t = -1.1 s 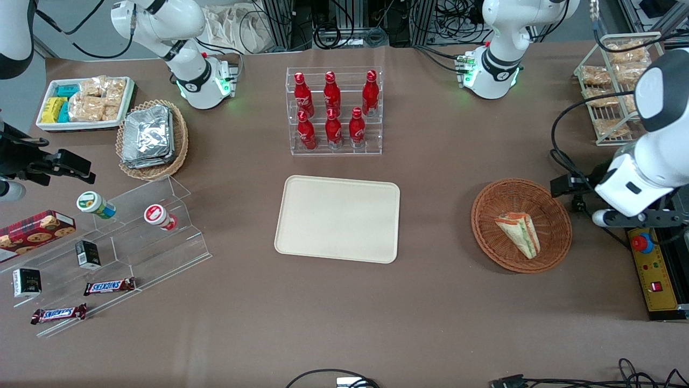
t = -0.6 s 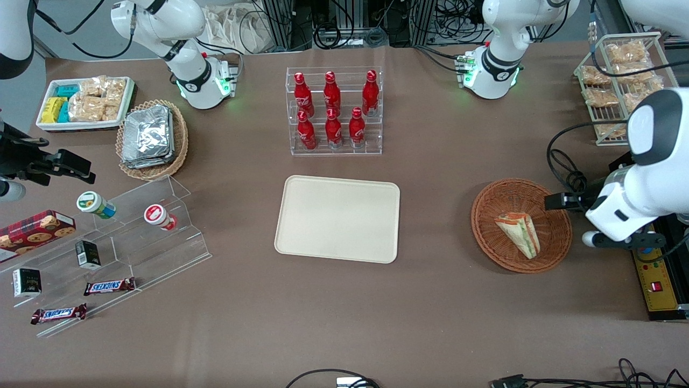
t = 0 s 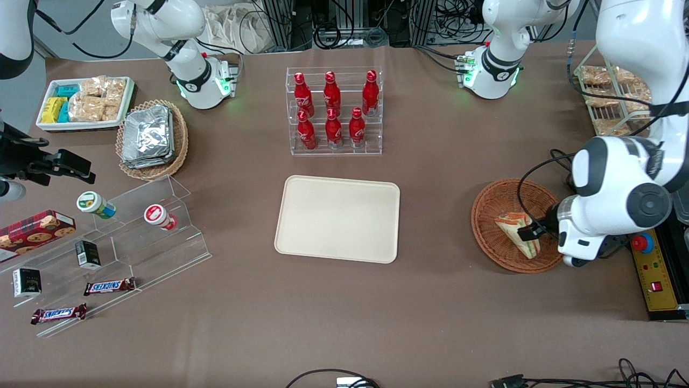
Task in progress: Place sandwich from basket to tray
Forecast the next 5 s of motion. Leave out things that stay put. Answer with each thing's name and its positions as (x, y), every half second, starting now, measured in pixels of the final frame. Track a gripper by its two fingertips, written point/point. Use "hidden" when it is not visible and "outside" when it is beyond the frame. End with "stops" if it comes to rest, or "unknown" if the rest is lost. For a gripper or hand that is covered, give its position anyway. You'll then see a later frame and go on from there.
wrapped triangular sandwich: (519, 233) (519, 233) (519, 233) (519, 233) hidden hidden hidden hidden hidden (382, 234) (382, 234)
right gripper: (549, 236)/(553, 251) (539, 236)/(546, 243) (528, 237)/(539, 235) (509, 237)/(522, 229) (457, 234)/(471, 229) (406, 232)/(419, 230) (376, 232)/(390, 232) (375, 235)/(390, 235) (381, 234)/(397, 234) (397, 230)/(417, 230) (464, 220)/(484, 220)

